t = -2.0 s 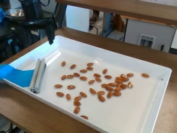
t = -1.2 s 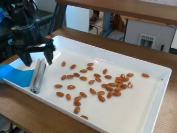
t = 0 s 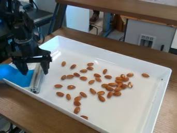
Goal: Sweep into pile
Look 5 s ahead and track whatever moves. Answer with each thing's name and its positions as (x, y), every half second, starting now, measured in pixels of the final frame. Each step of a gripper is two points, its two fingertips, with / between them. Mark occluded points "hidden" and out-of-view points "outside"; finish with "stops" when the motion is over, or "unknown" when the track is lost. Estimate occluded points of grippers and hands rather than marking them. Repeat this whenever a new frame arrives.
silver aluminium bar: (38, 76) (37, 76) (51, 78) (83, 83) (120, 83) (136, 78) (93, 61) (58, 49) (57, 56) (56, 62) (74, 67)
brown almonds: (97, 85) (97, 85) (97, 85) (104, 86) (121, 86) (132, 84) (131, 84) (130, 84) (130, 84) (130, 84) (132, 84)
black robot gripper: (25, 75)/(46, 74) (31, 75)/(44, 76) (46, 79)/(57, 79) (78, 83)/(89, 82) (115, 83)/(126, 82) (130, 79)/(142, 78) (87, 62)/(99, 62) (53, 49)/(64, 50) (52, 55)/(63, 57) (51, 61)/(61, 64) (69, 66)/(79, 69)

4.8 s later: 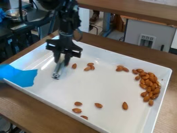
silver aluminium bar: (61, 64) (94, 72) (108, 74) (106, 72) (58, 71) (63, 84) (75, 93) (88, 101) (100, 107) (109, 110) (113, 100)
brown almonds: (130, 84) (134, 85) (137, 86) (139, 86) (139, 86) (139, 87) (139, 87) (141, 90) (143, 91) (145, 90) (143, 86)
white plastic tray: (92, 84) (92, 85) (92, 85) (92, 85) (92, 85) (92, 85) (93, 86) (94, 87) (94, 88) (93, 87) (91, 84)
black robot gripper: (56, 63)/(66, 66) (88, 71)/(99, 74) (103, 73)/(114, 76) (101, 71)/(112, 73) (53, 69)/(63, 74) (58, 82)/(67, 89) (70, 91)/(79, 97) (82, 100)/(93, 106) (93, 107)/(106, 110) (102, 111)/(116, 110) (107, 101)/(119, 98)

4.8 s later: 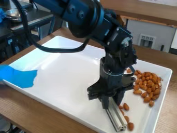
silver aluminium bar: (112, 107) (114, 89) (116, 70) (112, 67) (117, 89) (117, 93) (118, 91) (119, 83) (119, 82) (118, 90) (116, 99)
brown almonds: (144, 87) (142, 84) (141, 80) (141, 79) stops
white plastic tray: (92, 85) (90, 83) (89, 81) stops
black robot gripper: (105, 109)/(118, 106) (109, 91)/(120, 87) (112, 73)/(122, 68) (108, 70)/(118, 65) (113, 92)/(121, 86) (114, 97)/(121, 90) (115, 95)/(122, 89) (117, 87)/(122, 81) (117, 86)/(122, 79) (115, 94)/(121, 87) (114, 102)/(121, 96)

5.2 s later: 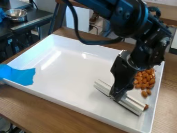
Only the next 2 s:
silver aluminium bar: (119, 97) (121, 77) (103, 58) (71, 60) (53, 61)
black robot gripper: (116, 101)/(123, 94) (119, 81)/(123, 74) (100, 61)/(107, 55) (67, 62)/(77, 59) (47, 62)/(58, 62)

